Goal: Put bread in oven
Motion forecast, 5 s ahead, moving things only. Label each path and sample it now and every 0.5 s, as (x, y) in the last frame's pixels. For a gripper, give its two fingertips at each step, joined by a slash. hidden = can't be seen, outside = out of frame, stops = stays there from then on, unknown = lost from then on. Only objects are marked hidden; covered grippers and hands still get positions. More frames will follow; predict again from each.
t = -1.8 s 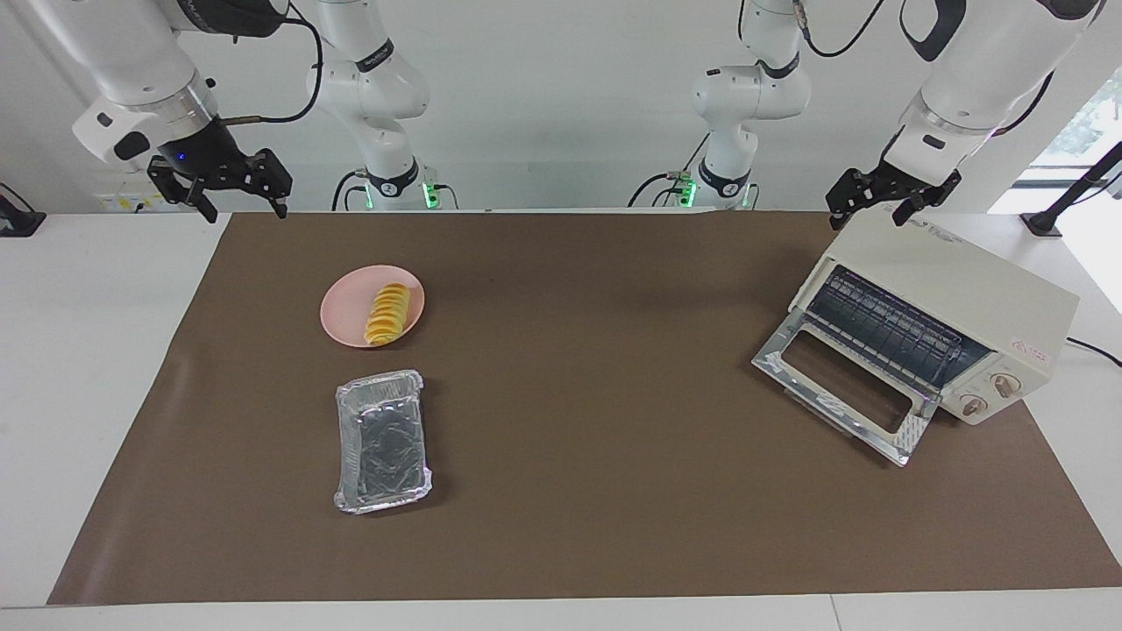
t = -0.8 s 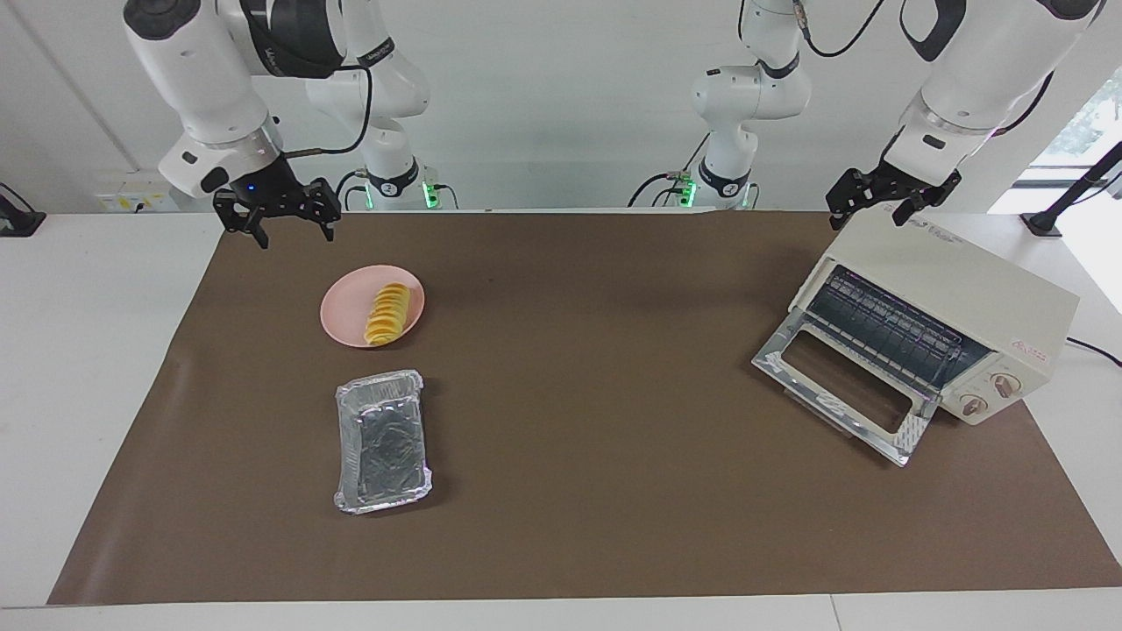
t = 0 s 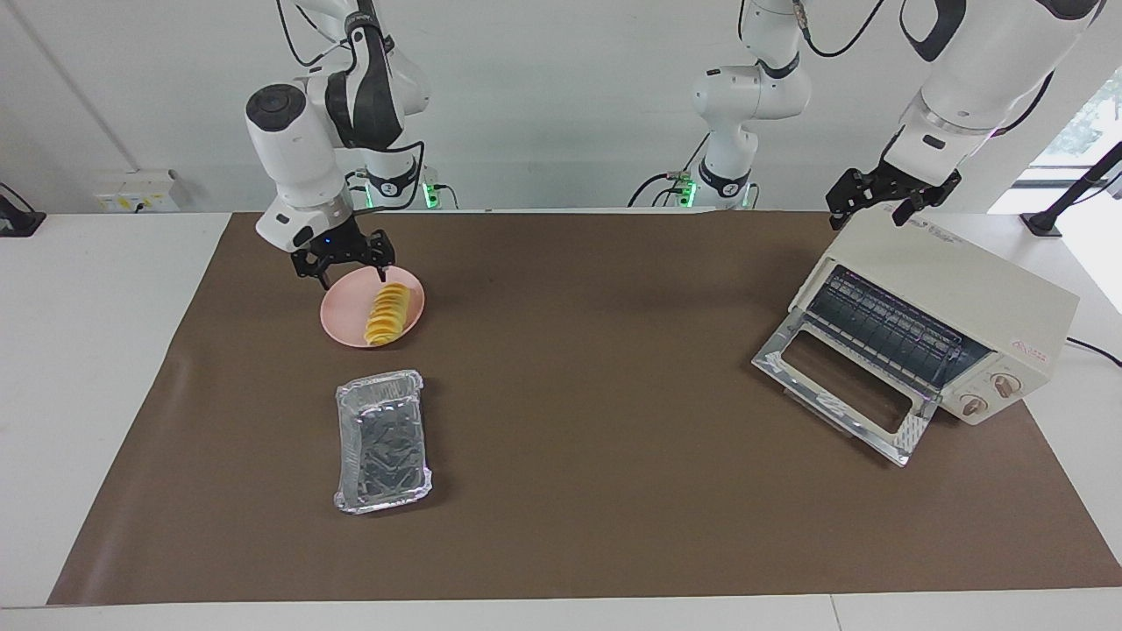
yellow ridged bread: (387, 314) (387, 314) (387, 314) (387, 317) (387, 315) (385, 310) (379, 307) (374, 356) (373, 392) (376, 429) (380, 444)
robot's right gripper: (337, 302)/(387, 295) (366, 333)/(413, 326) (370, 338)/(413, 331) (386, 339)/(396, 337) (388, 337)/(393, 336) (385, 331)/(390, 331) (373, 332)/(379, 331) (367, 379)/(373, 378) (362, 446)/(368, 445) (369, 463)/(375, 463) (374, 479)/(380, 479)

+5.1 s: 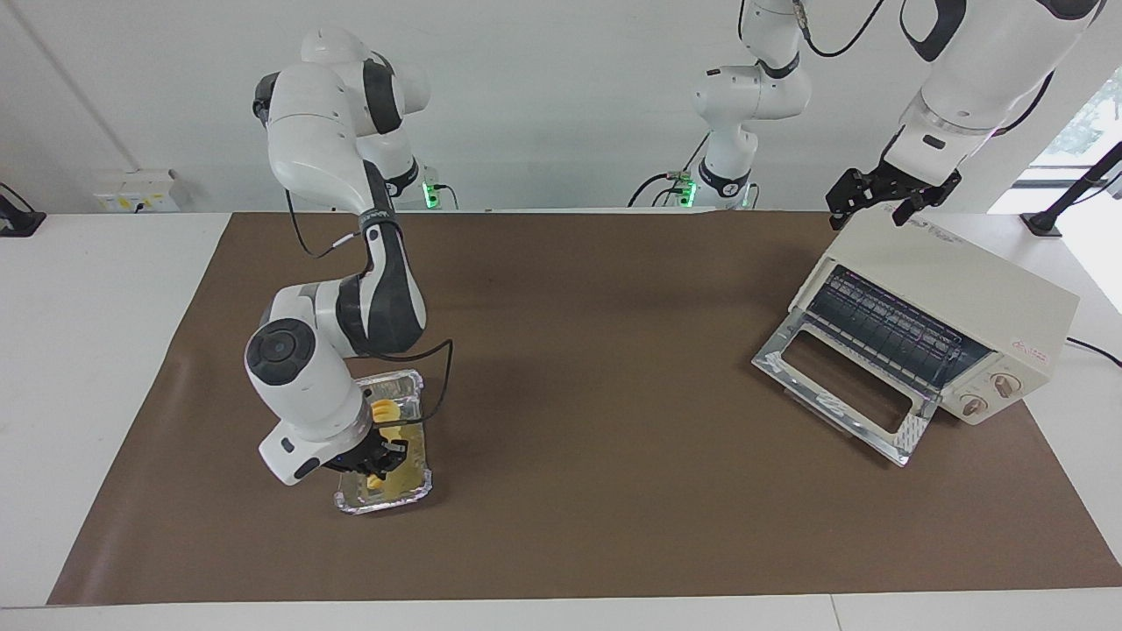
yellow ridged bread: (380, 445) (389, 452) (394, 456) (393, 456) (390, 457) (388, 457) (407, 438) (500, 403) (579, 382) (608, 388) (607, 393)
aluminium foil tray: (382, 442) (383, 442) (384, 442) (382, 442) (378, 443) (376, 443) (397, 422) (495, 387) (579, 367) (606, 375) (605, 380)
robot's right gripper: (375, 481)/(381, 481) (353, 479)/(398, 479) (330, 464)/(388, 464) (306, 470)/(361, 466) (332, 462)/(353, 460) (343, 461)/(344, 461) (343, 439)/(343, 439) (448, 400)/(449, 400) (545, 382)/(546, 382) (566, 394)/(567, 394) (567, 394)/(567, 394)

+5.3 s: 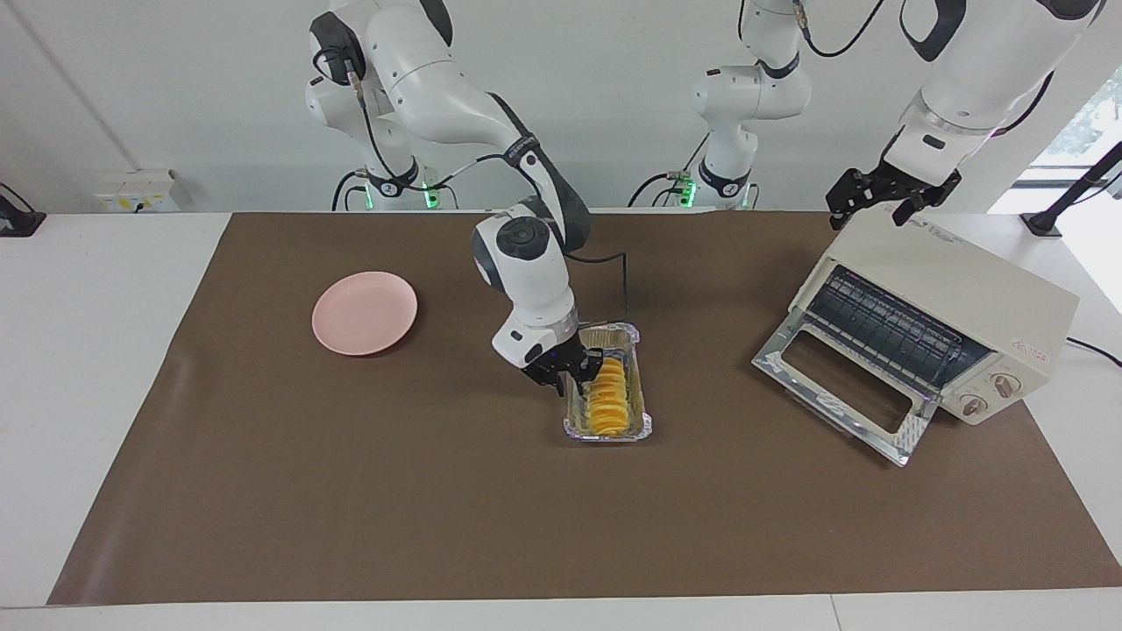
robot's left gripper: (838, 225)/(896, 221) (838, 225)/(896, 221) (838, 225)/(896, 221) (838, 225)/(896, 221) (815, 223)/(874, 222) (685, 240)/(746, 247) (584, 343)/(639, 343) (543, 364)/(589, 360) (547, 379)/(583, 376) (550, 379)/(578, 377) (557, 377)/(565, 376)
robot's right gripper: (560, 394)/(577, 392) (533, 395)/(583, 392) (418, 395)/(473, 394) (315, 343)/(375, 334) (251, 280)/(313, 269) (240, 258)/(304, 249) (235, 238)/(299, 234) stops

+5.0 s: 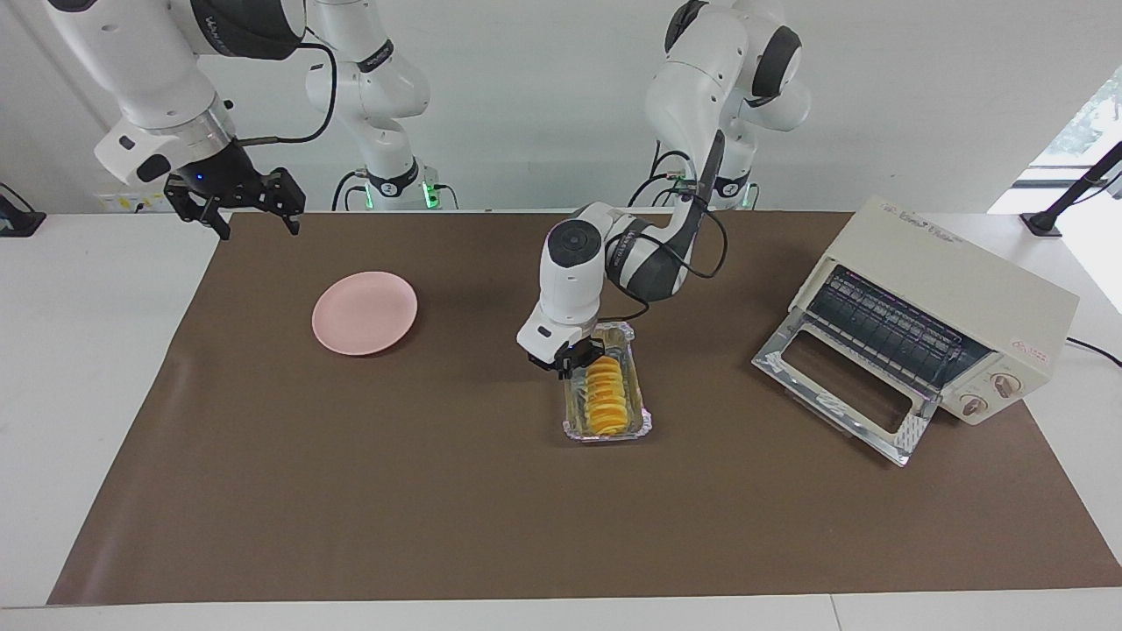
yellow ridged bread: (605, 394) (607, 391) (680, 398) (854, 387) (884, 363) (893, 346) (896, 338) stops
aluminium foil tray: (603, 380) (605, 377) (675, 385) (843, 375) (874, 352) (885, 336) stops
robot's left gripper: (557, 377)/(565, 376) (578, 371)/(579, 370) (723, 379)/(724, 378) (820, 384)/(821, 384) (845, 357)/(845, 356) (856, 338)/(856, 337) (860, 335)/(862, 333) (860, 356)/(883, 331) (854, 369)/(898, 344) (861, 302)/(918, 295) (853, 231)/(914, 236)

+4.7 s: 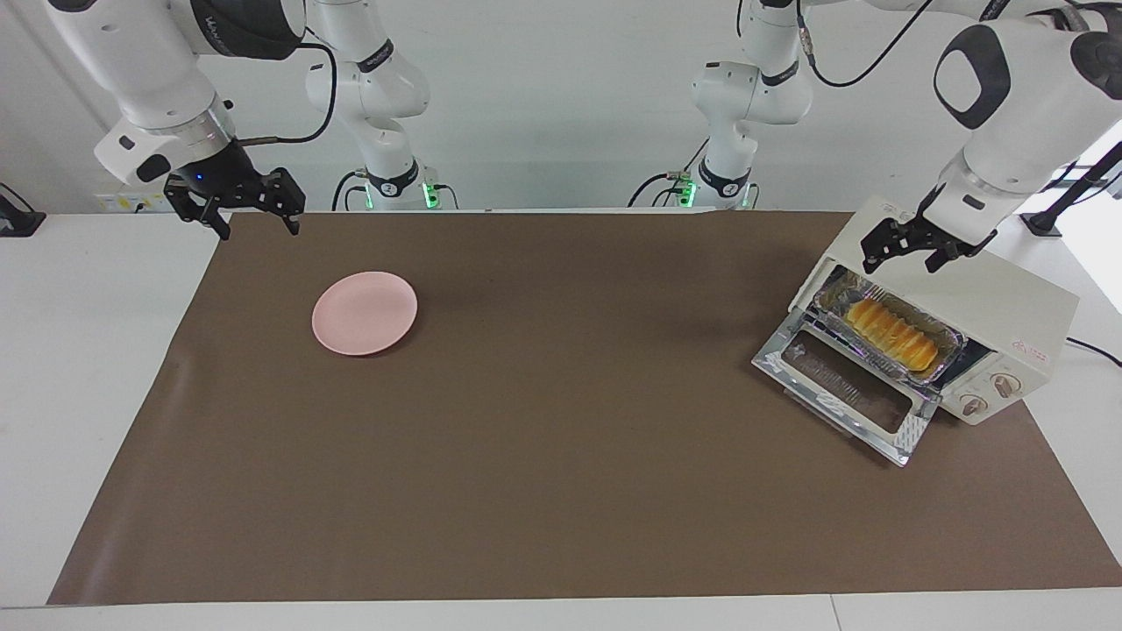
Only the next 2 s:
robot's left gripper: (870, 269)/(928, 267) (846, 223)/(907, 229) (849, 234)/(910, 238) (851, 241)/(911, 242) (838, 242)/(898, 243)

